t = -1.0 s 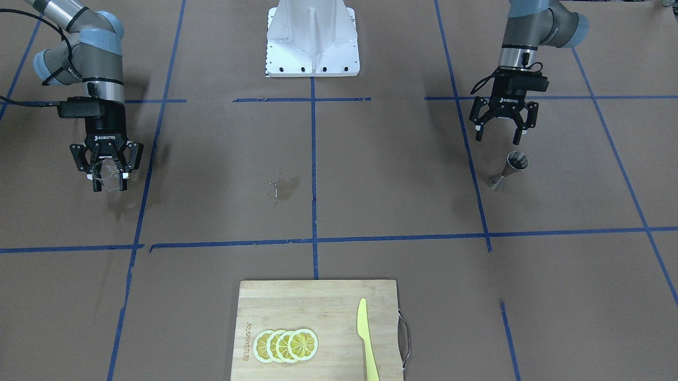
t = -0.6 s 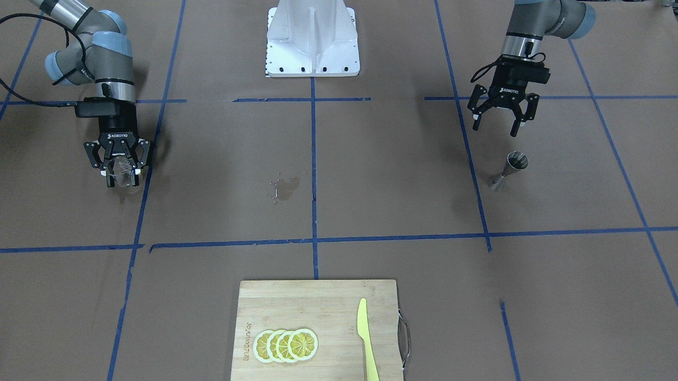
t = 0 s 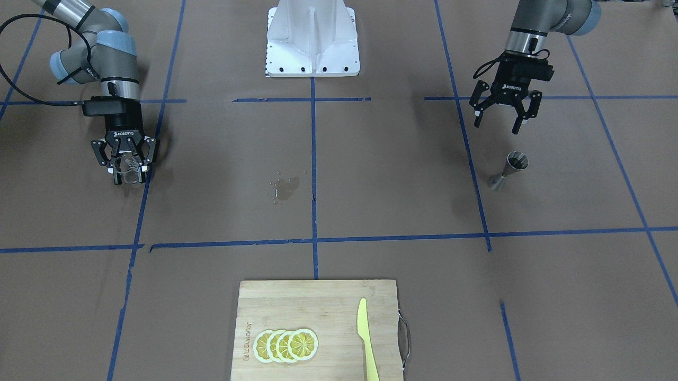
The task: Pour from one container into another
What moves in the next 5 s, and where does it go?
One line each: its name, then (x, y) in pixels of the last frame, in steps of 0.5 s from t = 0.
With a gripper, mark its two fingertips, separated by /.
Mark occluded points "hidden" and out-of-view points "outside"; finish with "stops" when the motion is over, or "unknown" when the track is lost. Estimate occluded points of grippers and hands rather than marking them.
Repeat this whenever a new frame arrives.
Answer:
robot's left gripper: (513, 135)/(477, 128) (514, 134)/(479, 127) (512, 133)/(477, 125) (509, 131)/(474, 122) (503, 114)/(467, 105) (513, 105)/(475, 97) (510, 103)/(473, 93) (515, 107)/(477, 97) (521, 120)/(478, 110) (540, 141)/(491, 128) (623, 171)/(569, 153)
robot's right gripper: (141, 183)/(121, 184) (151, 177)/(116, 180) (148, 175)/(110, 178) (143, 161)/(104, 166) (136, 146)/(98, 152) (145, 128)/(109, 137) (144, 96)/(109, 107) (141, 78)/(106, 89) (125, 76)/(89, 86) (92, 77)/(52, 89) (20, 100)/outside

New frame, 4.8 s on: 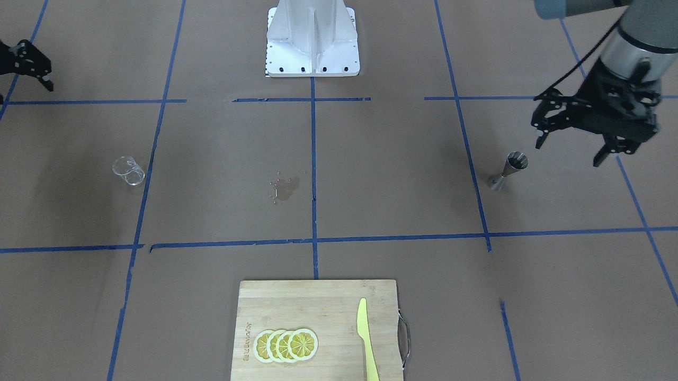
robot's left gripper: (592, 162)/(539, 146) (676, 179)/(619, 162) outside outside outside stops
robot's right gripper: (50, 89)/(5, 101) outside outside outside outside outside outside stops

